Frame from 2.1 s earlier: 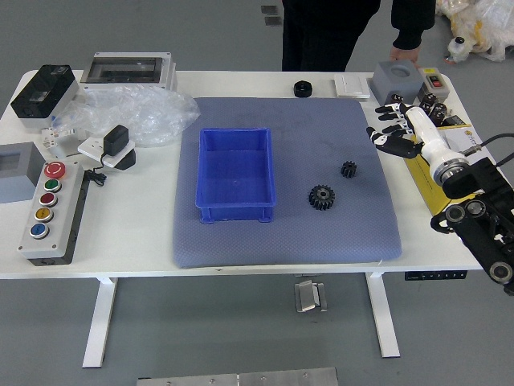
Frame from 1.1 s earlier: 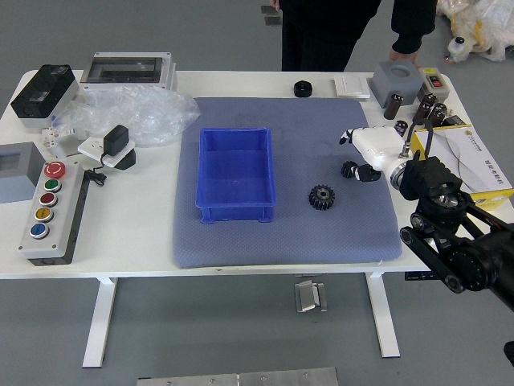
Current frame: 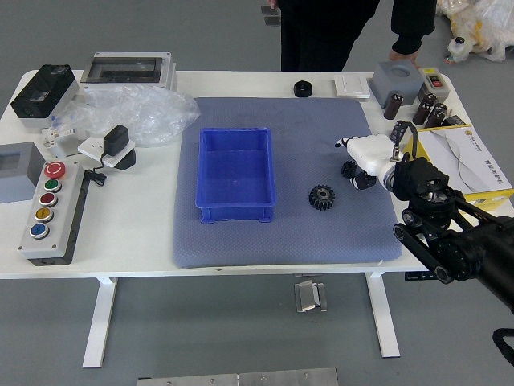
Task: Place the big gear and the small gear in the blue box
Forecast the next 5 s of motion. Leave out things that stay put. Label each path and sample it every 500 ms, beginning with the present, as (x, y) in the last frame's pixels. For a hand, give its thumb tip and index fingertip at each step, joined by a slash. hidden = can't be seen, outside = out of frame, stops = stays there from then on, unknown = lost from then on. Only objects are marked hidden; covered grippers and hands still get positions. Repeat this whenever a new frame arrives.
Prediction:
small black gear: (349, 169) (349, 169) (349, 169) (348, 170) (348, 171) (349, 172) (350, 174) (351, 168) (347, 151) (306, 126) (250, 139)
white and black robot hand: (351, 179)/(336, 146) (352, 180)/(341, 155) (351, 179)/(344, 158) (345, 178)/(344, 162) (345, 179)/(344, 164) (343, 179)/(345, 165) (344, 180)/(347, 167) (344, 174)/(349, 161) (340, 156)/(345, 144) (298, 133)/(302, 118) (243, 146)/(244, 130)
human hand on the left: (274, 8)/(269, 5) (272, 6)/(267, 4) (272, 5)/(267, 4) (272, 6)/(267, 5) (272, 6)/(267, 5) (273, 6)/(268, 5) (273, 6)/(268, 6) (273, 7)/(268, 7) (274, 8)/(268, 9) (276, 9)/(270, 10) (277, 12)/(271, 16)

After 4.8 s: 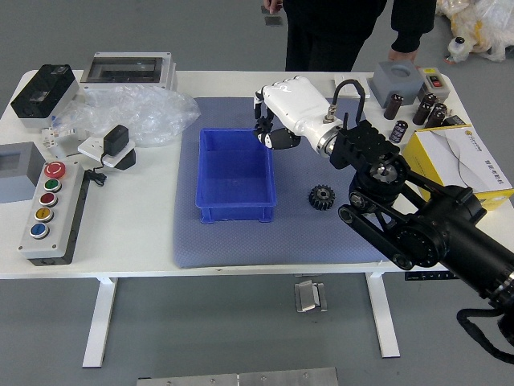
small black gear: (263, 126) (230, 158) (238, 206) stops
big black gear: (321, 197) (321, 197) (321, 197) (321, 197) (321, 197) (321, 197) (321, 197) (321, 197) (320, 199) (321, 199) (324, 170)
white and black robot hand: (256, 132)/(258, 117) (224, 167)/(224, 150) (222, 172)/(223, 129) (307, 155)/(312, 114) (323, 182)/(328, 147) (320, 192)/(321, 161) (316, 203)/(316, 174) (314, 211)/(316, 183) (309, 206)/(316, 188) (309, 203)/(317, 187) (312, 174)/(322, 159)
human hand on the left: (278, 11)/(271, 14) (275, 12)/(270, 18) (272, 8)/(266, 15) (268, 3)/(263, 8) outside outside outside outside outside outside outside

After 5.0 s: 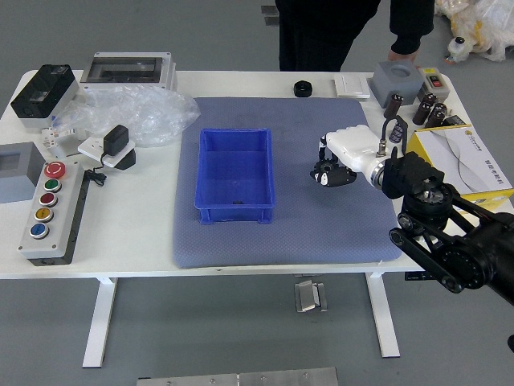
big black gear: (324, 170) (322, 172) (349, 166) (344, 168) stops
white and black robot hand: (312, 174)/(322, 159) (292, 149)/(299, 136) (310, 161)/(309, 132) (334, 172)/(333, 137) (341, 180)/(342, 145) (337, 180)/(338, 146) (334, 182)/(335, 150) (334, 182)/(336, 154) (335, 181)/(339, 157) stops

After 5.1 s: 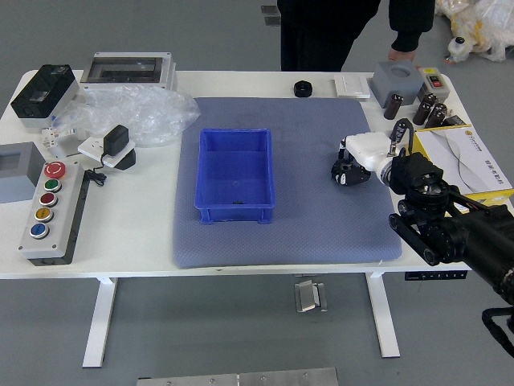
white and black robot hand: (335, 176)/(341, 158) (336, 179)/(342, 162) (336, 178)/(343, 161) (337, 170)/(343, 153) (343, 165)/(344, 147) (337, 170)/(343, 148) (334, 176)/(343, 153) stops

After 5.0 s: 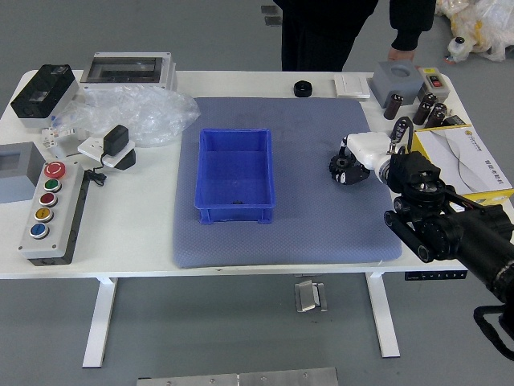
big black gear: (341, 165) (341, 157) (336, 138) (309, 121) (261, 126) (233, 153) (236, 185) stops
white and black robot hand: (333, 175)/(341, 155) (332, 167)/(341, 146) (327, 150)/(337, 127) (301, 135)/(310, 109) (254, 142)/(259, 111) (224, 163)/(229, 130) (229, 166)/(239, 120) (275, 138)/(292, 96) (349, 111)/(357, 90) (404, 118)/(382, 84) (447, 80)/(415, 73)

